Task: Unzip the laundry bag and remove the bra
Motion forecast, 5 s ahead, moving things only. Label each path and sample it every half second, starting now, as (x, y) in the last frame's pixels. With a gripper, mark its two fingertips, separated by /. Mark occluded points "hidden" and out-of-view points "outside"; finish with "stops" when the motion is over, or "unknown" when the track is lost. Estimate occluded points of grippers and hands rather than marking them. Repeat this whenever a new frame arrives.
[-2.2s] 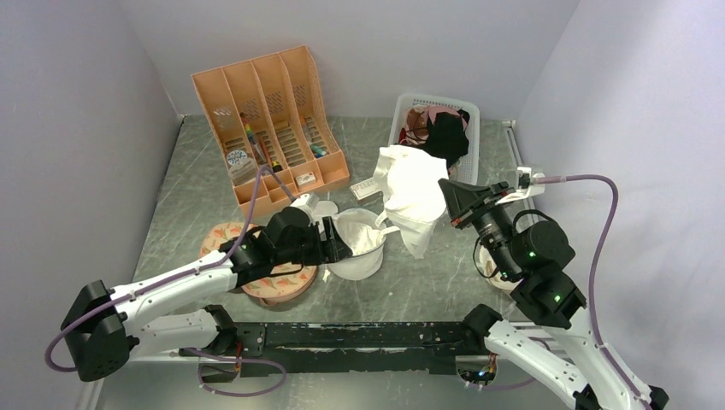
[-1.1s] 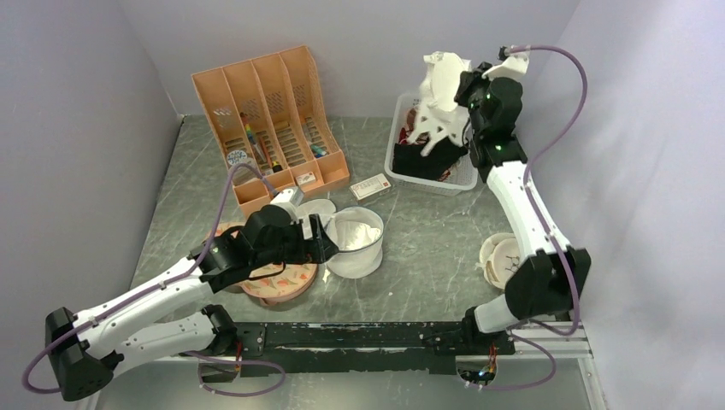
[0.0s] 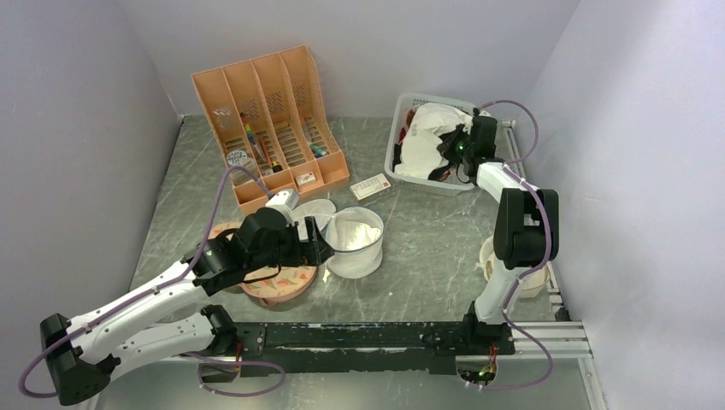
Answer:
crumpled white bra: (357, 237) (357, 237) (357, 237) (354, 240) (354, 247) (356, 250) (357, 251) (357, 251) (356, 250) (354, 245) (358, 230)
robot's left gripper: (305, 250)/(333, 251) (308, 252)/(335, 250) (314, 259)/(339, 251) (332, 255)/(338, 253) (337, 266)/(337, 266) (336, 266)/(336, 266) (337, 266)/(337, 266) (338, 266)/(338, 266) (341, 264)/(341, 264) stops
robot's right gripper: (439, 147)/(439, 148) (445, 140)/(461, 146) (382, 204)/(399, 202) (355, 264)/(362, 261) (357, 266)/(368, 261) (347, 242)/(365, 230) (355, 236)/(374, 226) (357, 247)/(376, 239) (360, 248)/(361, 248) (350, 237)/(351, 237) (362, 210)/(363, 209)

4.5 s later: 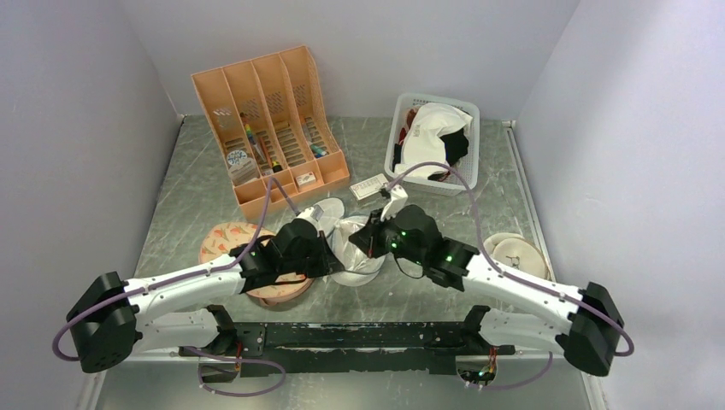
crumpled white bra: (353, 245) (358, 229) (403, 201) (415, 174) (432, 141) (432, 144) (432, 150) stops
robot's left gripper: (343, 267)/(343, 267) (344, 268)/(344, 268) (344, 269)/(344, 269) (345, 267)/(345, 267) (347, 264)/(347, 264) (347, 264)/(347, 264) (342, 266)/(350, 265) (318, 262)/(346, 262) (292, 238)/(315, 222) (306, 252)/(320, 233) (315, 245)/(322, 233)
robot's right gripper: (350, 237)/(351, 236) (366, 204)/(366, 204) (406, 177)/(407, 177) (428, 133)/(429, 133) (434, 118)/(435, 119) (439, 151)/(439, 151) (439, 144)/(452, 149) (425, 177)/(447, 180) (407, 213)/(428, 211) stops

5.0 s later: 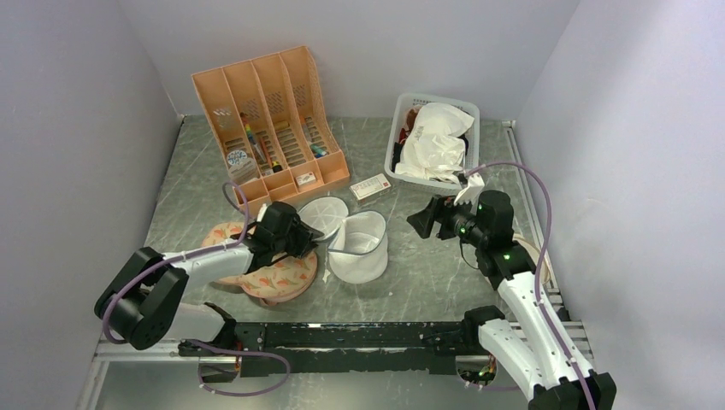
white mesh laundry bag: (351, 241) (351, 243) (356, 245) (360, 249) (360, 252) (359, 255) (358, 258) (356, 261) stops
robot's left gripper: (315, 244)/(321, 233) (315, 226)/(315, 226) (330, 219)/(330, 219) (348, 235)/(348, 235) (350, 244)/(350, 244) (335, 235)/(348, 253) (318, 232)/(345, 253) (319, 244)/(348, 255) (320, 247)/(348, 255) (278, 221)/(305, 218) (217, 135)/(252, 132)
robot's right gripper: (409, 217)/(431, 214) (409, 220)/(431, 217) (403, 218)/(424, 217) (385, 183)/(402, 190) (351, 188)/(364, 192) (368, 209)/(368, 210) (369, 228)/(369, 228) (370, 251)/(371, 251) (370, 246)/(377, 246) (399, 220)/(420, 223) (446, 156)/(481, 160)

